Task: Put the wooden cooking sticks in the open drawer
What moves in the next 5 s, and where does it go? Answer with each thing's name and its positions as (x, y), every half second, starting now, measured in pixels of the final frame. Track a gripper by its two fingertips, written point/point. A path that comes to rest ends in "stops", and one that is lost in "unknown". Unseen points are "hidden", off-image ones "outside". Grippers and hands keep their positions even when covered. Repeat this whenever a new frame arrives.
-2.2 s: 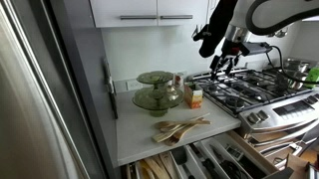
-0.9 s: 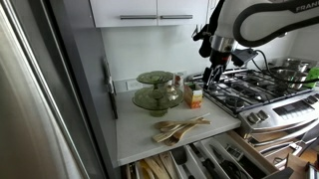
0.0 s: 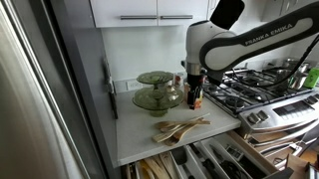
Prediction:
bundle of wooden cooking utensils: (178, 129) (178, 129) (178, 129) (178, 129) (178, 129) (178, 129) (177, 125) (182, 125) (188, 134) (193, 143) (199, 153)
gripper: (197, 98)/(193, 108) (192, 106)/(194, 118) (185, 114)/(194, 124) (184, 116)/(194, 125) (186, 117)/(194, 127) (184, 120)/(191, 129) (186, 122)/(189, 126) (191, 124)/(193, 127) (198, 129)/(200, 132) (203, 141)/(207, 144) (208, 153)/(212, 158)

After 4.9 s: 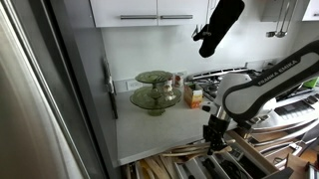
bundle of wooden cooking utensils: (196, 150) (208, 161) (216, 165) (215, 162) (214, 162) (210, 163) (202, 164) (196, 166) (193, 167) stops
gripper: (206, 150)/(209, 154) (216, 162)/(220, 166) (227, 167)/(230, 171) (223, 164)/(224, 168) (223, 165)/(224, 168) (218, 168)/(217, 172) (206, 167)/(205, 170) (198, 170)/(195, 172) (191, 170)/(187, 171) (195, 160)/(183, 162) (209, 166)/(197, 173)

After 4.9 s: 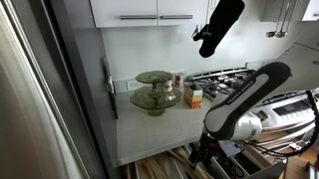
bundle of wooden cooking utensils: (191, 167) (191, 166) (191, 166) (191, 166) (187, 166) (181, 166) (176, 167) (173, 167) (171, 167) stops
gripper: (204, 164)/(192, 169) (216, 165)/(208, 175) (221, 176)/outside outside outside outside outside outside outside (177, 171)/(173, 177) (195, 152)/(188, 163)

